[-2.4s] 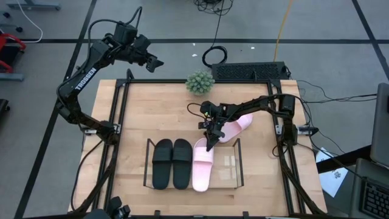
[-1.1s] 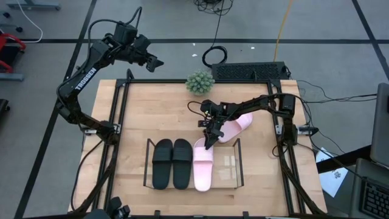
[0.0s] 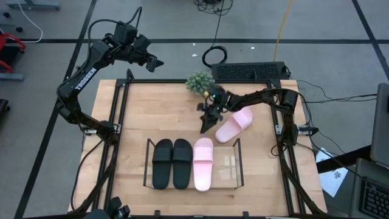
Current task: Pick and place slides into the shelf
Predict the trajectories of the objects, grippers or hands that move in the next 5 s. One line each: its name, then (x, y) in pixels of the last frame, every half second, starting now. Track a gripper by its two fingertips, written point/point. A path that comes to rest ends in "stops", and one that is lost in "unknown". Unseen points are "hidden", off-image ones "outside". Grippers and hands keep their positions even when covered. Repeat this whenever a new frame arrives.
robot's right gripper: (203, 133)/(201, 133) (221, 92)/(220, 92) (232, 74)/(232, 74) (241, 87)/(241, 87) (246, 109)/(246, 109) (245, 109)/(245, 109) (246, 111)/(246, 111) (248, 110)/(246, 111) (247, 107)/(246, 108) (248, 107)/(247, 108) (247, 113)/(248, 114)

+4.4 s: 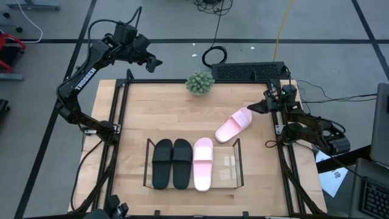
pink slide sandal: (234, 125) (234, 125) (234, 125) (234, 125) (234, 125) (233, 125) (233, 125) (233, 127) (229, 114) (225, 100) (223, 115)
robot's right gripper: (248, 106)/(247, 107) (247, 113)/(248, 114) (245, 118)/(247, 119) (241, 119)/(243, 119) (238, 116)/(239, 116) (238, 115)/(239, 115) (238, 115)/(239, 115) (240, 119)/(241, 120) (237, 109)/(237, 109) (237, 92)/(237, 92) (235, 97)/(235, 97)

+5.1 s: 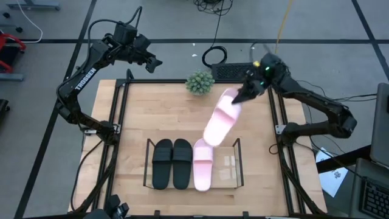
pink slide sandal: (222, 117) (221, 152) (222, 166) stops
robot's right gripper: (234, 102)/(234, 102) (223, 136)/(223, 136) (221, 150)/(221, 150) stops

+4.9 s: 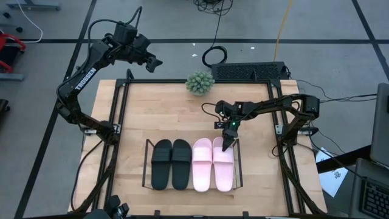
robot's left gripper: (155, 57)/(162, 63) (155, 57)/(162, 63) (158, 59)/(165, 65) (158, 59)/(165, 65) (158, 59)/(165, 65) (158, 59)/(165, 65) (154, 52)/(160, 56) (128, 40)/(131, 44) (104, 70)/(101, 79) (92, 93)/(91, 103) (104, 110)/(105, 119)
robot's right gripper: (222, 151)/(222, 151) (222, 151)/(221, 151) (221, 151)/(221, 150) (221, 150)/(221, 150) (221, 149)/(220, 148) (220, 142)/(220, 142) (216, 113)/(215, 112) (238, 87)/(235, 85) (257, 93)/(254, 91) (274, 100)/(271, 97) (258, 108)/(256, 105)

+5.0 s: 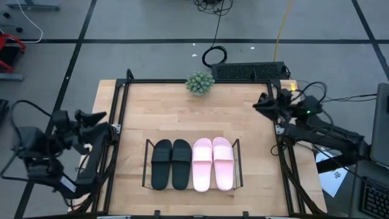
robot's left gripper: (104, 110)/(105, 119) (119, 110)/(120, 120) (81, 104)/(75, 120) (69, 98)/(69, 107) (1, 105)/outside (16, 85)/(9, 97) (95, 91)/(90, 102) (123, 101)/(121, 111) (143, 112)/(142, 122) (151, 123)/(149, 133) (152, 125)/(150, 135)
robot's right gripper: (258, 108)/(256, 105) (259, 113)/(256, 111) (264, 116)/(260, 113) (261, 113)/(258, 110) (260, 111)/(257, 108) (260, 108)/(257, 105) (256, 110)/(253, 107) (260, 113)/(257, 111) (262, 114)/(259, 111) (258, 115)/(255, 112) (258, 121)/(256, 119)

